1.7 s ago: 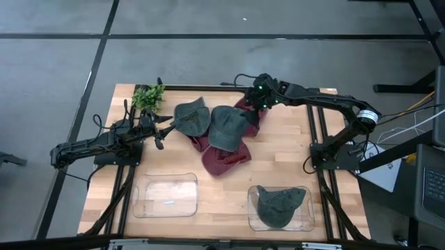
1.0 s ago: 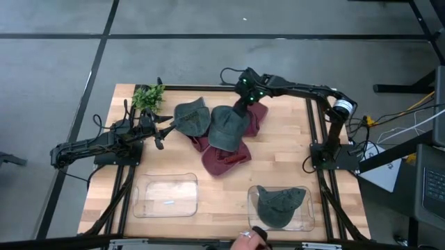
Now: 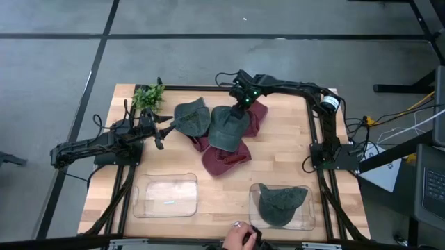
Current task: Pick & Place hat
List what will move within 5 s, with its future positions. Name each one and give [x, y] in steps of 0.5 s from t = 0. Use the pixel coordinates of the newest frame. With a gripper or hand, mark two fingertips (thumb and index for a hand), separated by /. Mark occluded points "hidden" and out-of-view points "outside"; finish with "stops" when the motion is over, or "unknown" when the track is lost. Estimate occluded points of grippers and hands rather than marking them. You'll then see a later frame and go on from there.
dark green cap: [228, 128] [228, 128] [228, 128] [228, 128] [227, 125] [231, 122] [236, 130] [243, 140] [250, 153] [275, 177] [300, 201]
human hand: [254, 235]/[250, 226] [253, 235]/[250, 227] [252, 235]/[249, 228] [253, 237]/[250, 231] [260, 244]/[268, 242] [266, 248]/[275, 246] outside outside outside outside outside
robot's right gripper: [232, 115]/[237, 109] [233, 116]/[236, 112] [233, 115]/[235, 113] [234, 115]/[234, 114] [235, 109]/[235, 108] [236, 111]/[236, 111] [244, 110]/[244, 110] [252, 119]/[252, 119] [259, 147]/[258, 147] [281, 176]/[280, 175] [314, 193]/[312, 192]

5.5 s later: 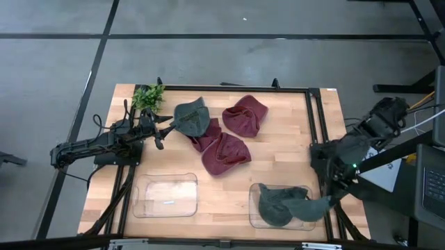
dark green cap: [307, 208] [305, 208] [297, 216] [283, 208] [282, 208] [284, 212] [283, 210] [285, 207] [286, 203] stops
robot's right gripper: [330, 205]/[329, 204] [328, 212]/[327, 210] [309, 210]/[308, 208] [296, 212]/[295, 210] [295, 206]/[294, 204] [287, 208]/[286, 206] [286, 205]/[286, 203] [290, 190]/[289, 189] [290, 191]/[288, 183] [283, 182]/[283, 171] [273, 174]/[271, 161]

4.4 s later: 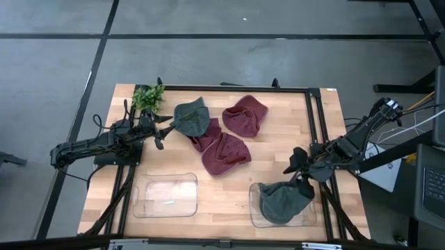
maroon cap: [225, 154] [225, 154] [225, 154] [225, 154] [225, 154] [225, 154] [225, 154] [226, 155] [231, 162] [240, 172] [231, 167]
robot's right gripper: [285, 185]/[284, 173] [275, 176]/[273, 163] [263, 159]/[262, 145] [246, 153]/[245, 139] [244, 159]/[243, 147] [247, 164]/[246, 153] [245, 164]/[245, 155] [244, 163]/[244, 162] [243, 166]/[243, 166] [246, 167]/[246, 167] [238, 163]/[237, 163]

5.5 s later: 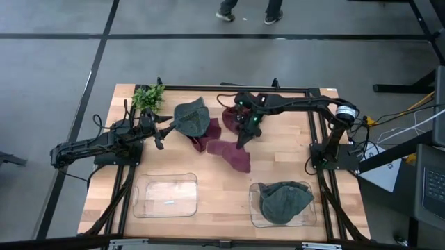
maroon cap: [230, 154] [230, 149] [225, 158] [222, 162] [219, 165] [216, 161] [211, 150] [206, 139] [206, 134] [210, 136] [212, 137]
robot's left gripper: [173, 117]/[176, 125] [173, 117]/[176, 125] [173, 117]/[176, 125] [173, 117]/[176, 125] [175, 127]/[173, 133] [169, 118]/[165, 121] [181, 127]/[178, 134] [182, 120]/[179, 129] [173, 115]/[171, 122] [189, 121]/[187, 128] [195, 126]/[193, 131]
robot's right gripper: [237, 148]/[237, 148] [238, 142]/[238, 142] [233, 152]/[233, 152] [231, 160]/[231, 160] [228, 163]/[228, 163] [223, 154]/[223, 154] [220, 147]/[220, 147] [220, 132]/[220, 132] [220, 130]/[220, 130] stops

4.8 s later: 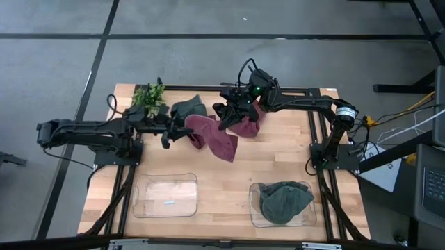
maroon cap: [213, 137] [211, 137] [211, 135] [204, 119] [196, 110] [195, 110] [198, 111] [199, 110] [200, 112] [200, 113] [206, 120]
robot's left gripper: [195, 123]/[193, 130] [192, 135]/[192, 135] [191, 134]/[190, 134] [182, 118]/[182, 118] [176, 111]/[176, 110] [173, 113]/[173, 113] [176, 112]/[175, 112] [180, 113]/[180, 113] [179, 116]/[178, 116] stops
robot's right gripper: [219, 129]/[218, 129] [218, 128]/[217, 128] [227, 125]/[220, 125] [233, 111]/[226, 111] [224, 109]/[219, 110] [218, 109]/[215, 110] [225, 115]/[219, 116] [220, 112]/[215, 114] [216, 113]/[216, 113] [218, 115]/[218, 116] [223, 121]/[222, 122]

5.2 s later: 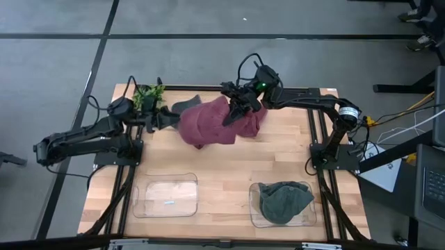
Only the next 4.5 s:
maroon cap: [208, 122] [223, 142] [225, 169] [221, 166] [218, 165] [220, 163] [219, 161] [203, 167] [187, 173] [177, 175]
robot's left gripper: [183, 116]/[180, 118] [182, 108]/[180, 112] [197, 117]/[194, 121] [207, 129]/[204, 133] [210, 133]/[206, 137] [209, 140]/[206, 143] [203, 147]/[203, 147] [188, 149]/[188, 149] [174, 154]/[174, 154] [167, 162]/[167, 162]
robot's right gripper: [223, 126]/[223, 126] [222, 141]/[221, 141] [225, 164]/[224, 164] [223, 160]/[222, 160] [222, 158]/[221, 158] [218, 152]/[217, 152] [219, 152]/[218, 152] [224, 154]/[220, 154] [225, 145]/[217, 146] [224, 141]/[217, 141]

